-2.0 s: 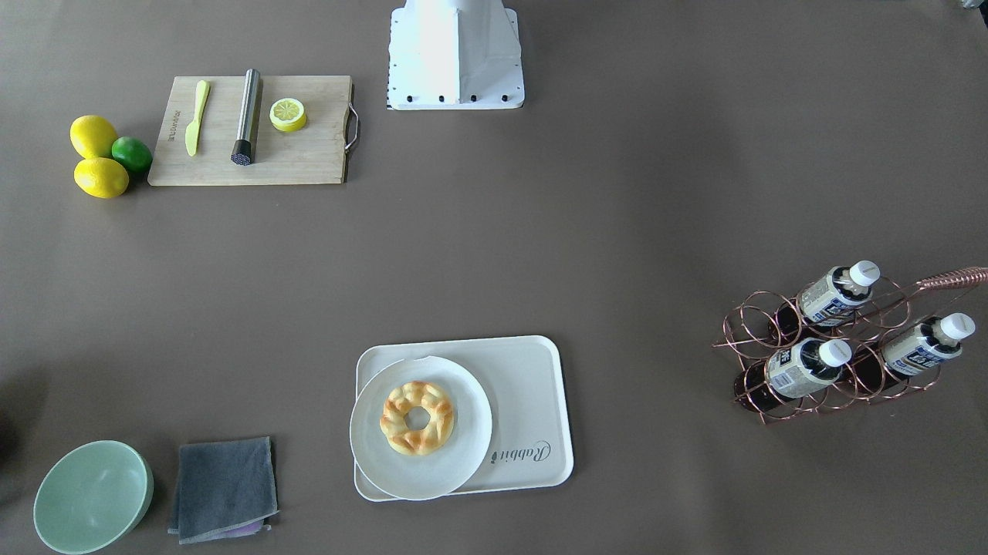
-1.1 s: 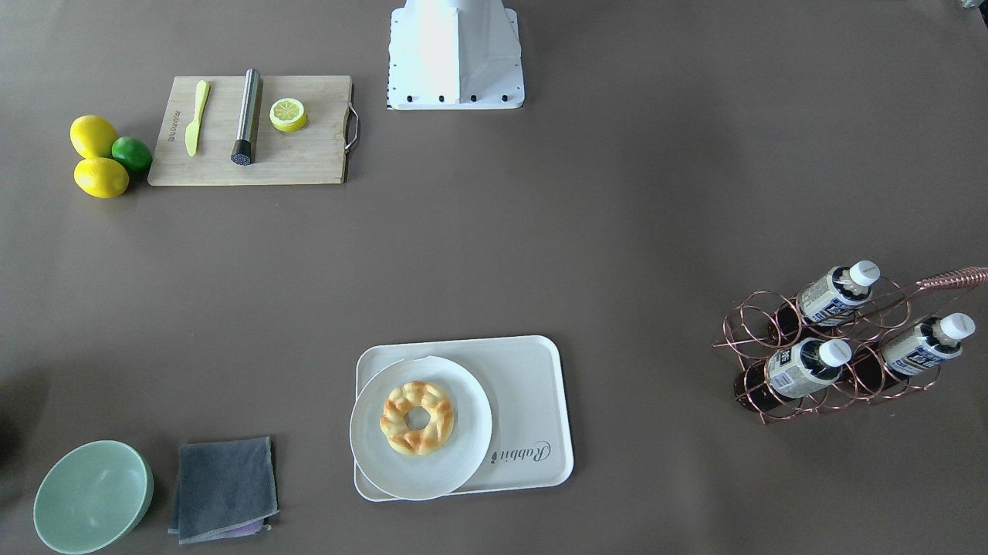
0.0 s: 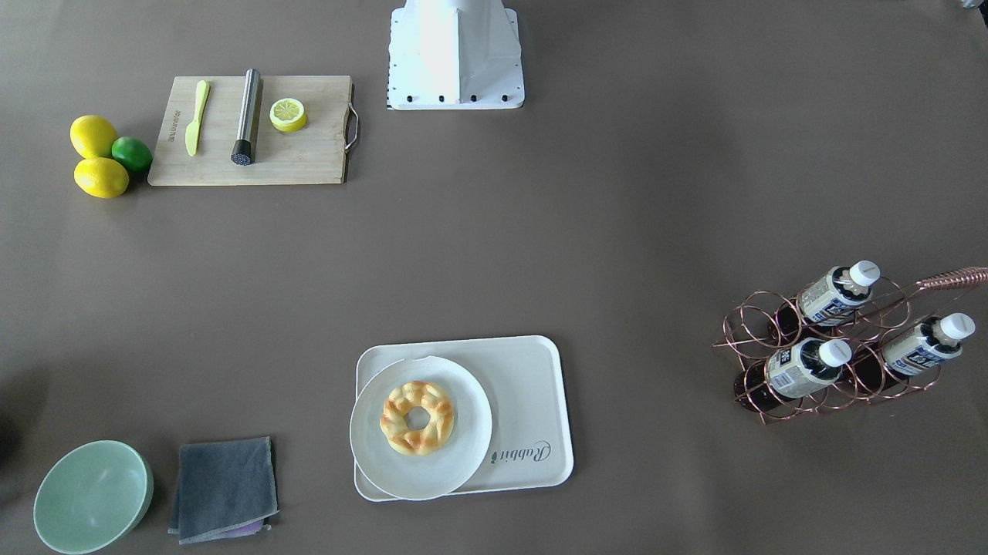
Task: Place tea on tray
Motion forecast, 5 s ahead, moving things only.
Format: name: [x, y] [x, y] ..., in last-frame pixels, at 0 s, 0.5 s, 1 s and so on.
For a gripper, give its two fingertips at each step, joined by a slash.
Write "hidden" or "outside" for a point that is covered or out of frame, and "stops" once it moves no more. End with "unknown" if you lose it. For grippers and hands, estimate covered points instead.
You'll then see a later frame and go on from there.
dark tea bottle with white cap: [824, 301] [824, 301] [824, 301] [824, 301] [824, 301] [824, 301] [824, 301] [824, 301] [833, 297] [843, 293] [827, 273]
robot's left gripper: outside outside outside outside/[963, 157] [952, 211]/[894, 211] [920, 248]/[860, 250] [902, 267]/[844, 269] [890, 271]/[838, 273] [874, 275]/[849, 276] [875, 272]/[853, 272] [940, 237]/[913, 238]

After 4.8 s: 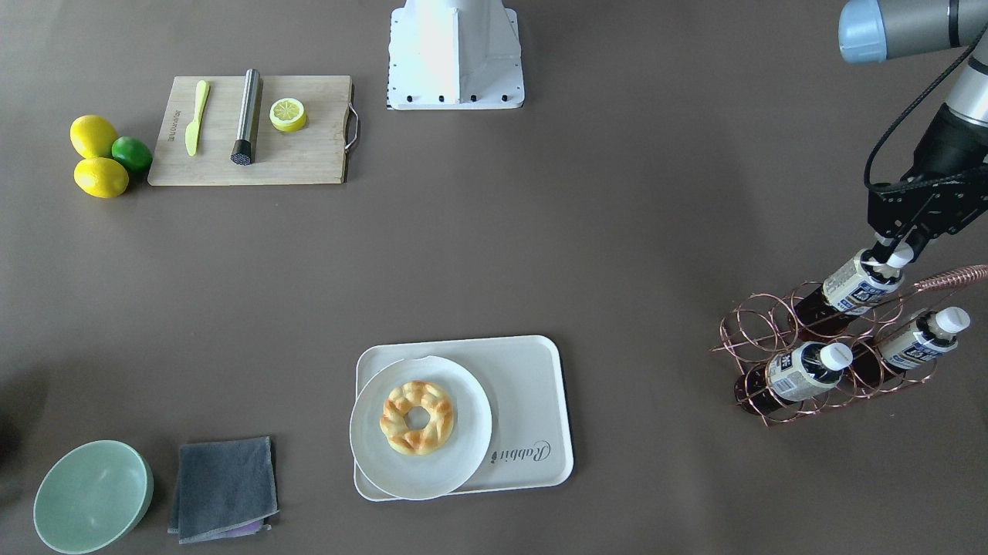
dark tea bottle with white cap: [849, 290] [794, 249] [739, 207] [646, 204] [568, 203] [494, 200] [450, 199] stops
robot's left gripper: [906, 257]/[882, 257] [954, 197]/[924, 199] [801, 159]/[773, 160] [595, 165]/[570, 167] [492, 161]/[469, 161] [464, 167]/[443, 167] [465, 168]/[443, 168] [471, 168]/[441, 168] [520, 169]/[471, 167] [643, 201]/[589, 195] [754, 228]/[699, 216]
robot's right gripper: outside outside outside outside outside outside outside outside outside [240, 163]/[174, 174] [417, 128]/[353, 135]

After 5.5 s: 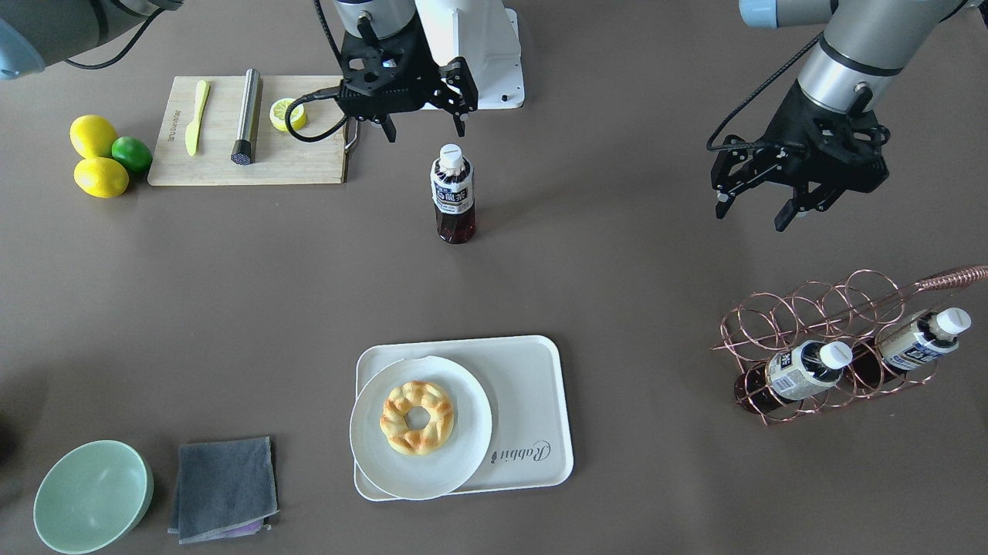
dark tea bottle with white cap: [452, 197] [453, 200] [455, 202] [465, 227] [494, 299] [523, 370] [525, 381] [526, 387] stops
robot's left gripper: [785, 221]/[730, 208] [786, 219]/[730, 207] [782, 219]/[726, 207] [790, 208]/[734, 196] [841, 163]/[786, 152] [865, 159]/[810, 148] [871, 159]/[815, 148] [871, 162]/[815, 152] [881, 159]/[826, 148] outside/[948, 149] outside
robot's right gripper: [482, 141]/[423, 145] [477, 156]/[433, 158] [464, 163]/[442, 164] [465, 169]/[441, 171] [499, 245]/[472, 245] [545, 344]/[518, 342] [550, 370]/[523, 369] [569, 364]/[504, 365] [445, 304]/[367, 311] [143, 239]/[58, 256] outside

